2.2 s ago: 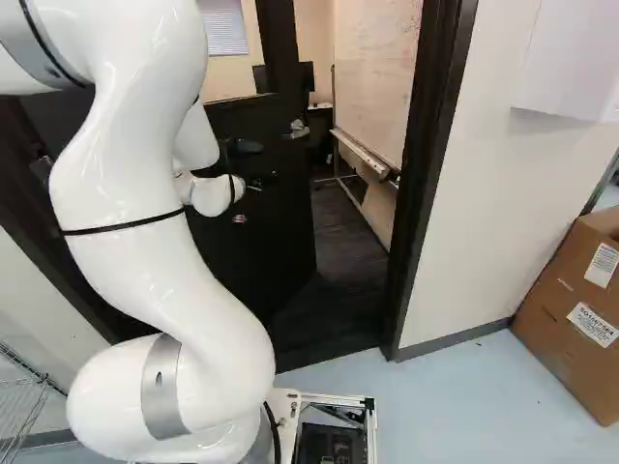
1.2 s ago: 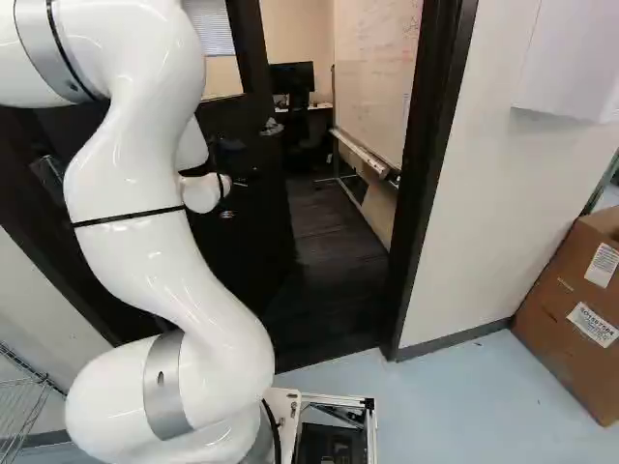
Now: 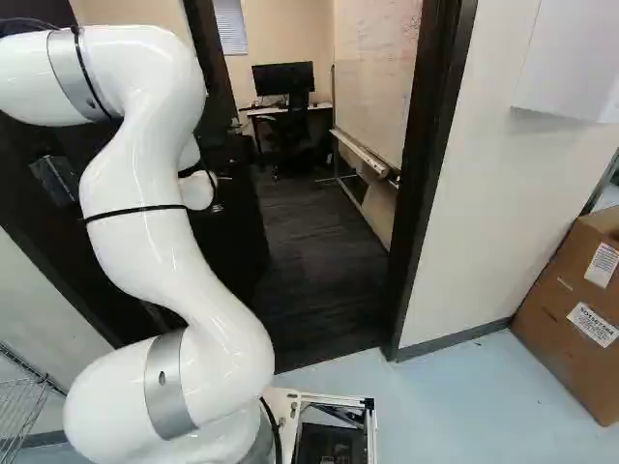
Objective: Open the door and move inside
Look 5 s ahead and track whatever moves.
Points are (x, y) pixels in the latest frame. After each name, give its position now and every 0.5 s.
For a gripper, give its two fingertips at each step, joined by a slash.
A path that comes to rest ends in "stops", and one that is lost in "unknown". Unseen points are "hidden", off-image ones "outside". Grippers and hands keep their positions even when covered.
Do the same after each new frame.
dark wooden door with window: (161, 154) (152, 154) (145, 154) (138, 154) (132, 155) (128, 155) (124, 156) stops
black two-finger gripper: (175, 160)/(232, 161) (165, 158)/(220, 158) (157, 155)/(209, 155) (149, 155)/(199, 153) (144, 155)/(193, 153) (141, 156)/(190, 153) (138, 158)/(187, 154) (152, 155)/(202, 152) (162, 152)/(213, 150) (167, 151)/(220, 150) (178, 151)/(235, 151)

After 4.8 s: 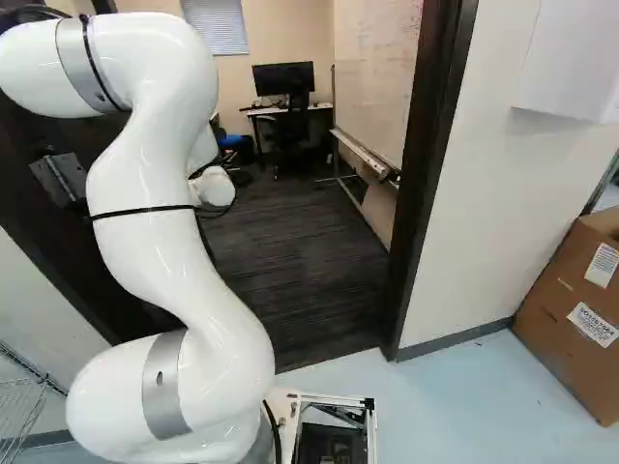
dark wooden door with window: (123, 156) (123, 156) (123, 156) (123, 156) (123, 156) (123, 156) (123, 156) (121, 157) (113, 167) (101, 178) (90, 195)
black two-finger gripper: (171, 151)/(225, 150) (187, 154)/(248, 155) (202, 165)/(268, 166) (214, 180)/(287, 182) (220, 197)/(298, 199) (224, 208)/(305, 211) (225, 214)/(309, 218) stops

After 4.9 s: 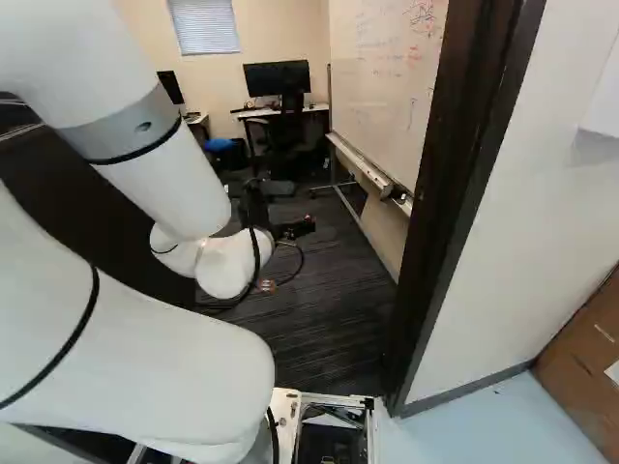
dark wooden door with window: (90, 191) (92, 206) (98, 226) (102, 245) (96, 260) (85, 272) (74, 285) (50, 295) hidden hidden hidden

